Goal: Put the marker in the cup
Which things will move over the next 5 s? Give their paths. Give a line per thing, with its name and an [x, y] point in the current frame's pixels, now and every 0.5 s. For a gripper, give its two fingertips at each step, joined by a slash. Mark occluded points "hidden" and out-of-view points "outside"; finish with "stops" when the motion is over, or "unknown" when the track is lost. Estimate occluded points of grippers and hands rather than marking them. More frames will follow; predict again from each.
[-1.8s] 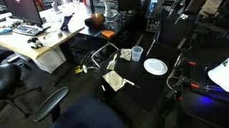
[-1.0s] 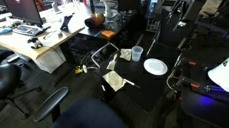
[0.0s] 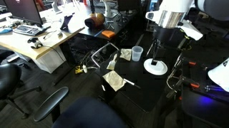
black and white marker: [132, 84] [132, 84] [132, 84] [132, 84] [132, 84] [132, 84] [132, 84] [132, 84] [132, 83] [131, 81] [130, 72]
gripper: [152, 54]/[153, 64] [145, 59]/[143, 69] [139, 66]/[135, 76] [138, 67]/[134, 76] [137, 68]/[133, 78] [136, 74]/[132, 84] [134, 77]/[130, 87] [133, 76]/[128, 85] [131, 80]/[129, 84] [130, 81]/[129, 82] [127, 71]/[126, 72]

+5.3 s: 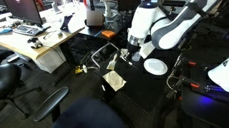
black and white marker: [129, 63] [131, 56] [133, 49] [136, 44] [139, 42] [139, 42] hidden hidden hidden hidden hidden
gripper: [128, 61]/[127, 62] [130, 53]/[129, 53] [131, 45]/[130, 46] [135, 40]/[134, 40] [142, 36]/[140, 37] [143, 36]/[141, 36] [143, 31]/[141, 31] [142, 31]/[140, 31] [143, 34]/[141, 34] [142, 36]/[140, 36] [140, 38]/[139, 38]

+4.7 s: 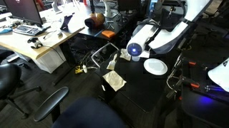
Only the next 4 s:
gripper: [141, 37]/[140, 37] [140, 39]/[138, 39] [138, 41]/[137, 41] [138, 43]/[137, 43] [139, 44]/[137, 44] [138, 44]/[136, 44] [139, 46]/[136, 45] [142, 45]/[133, 44] [142, 43]/[132, 41]

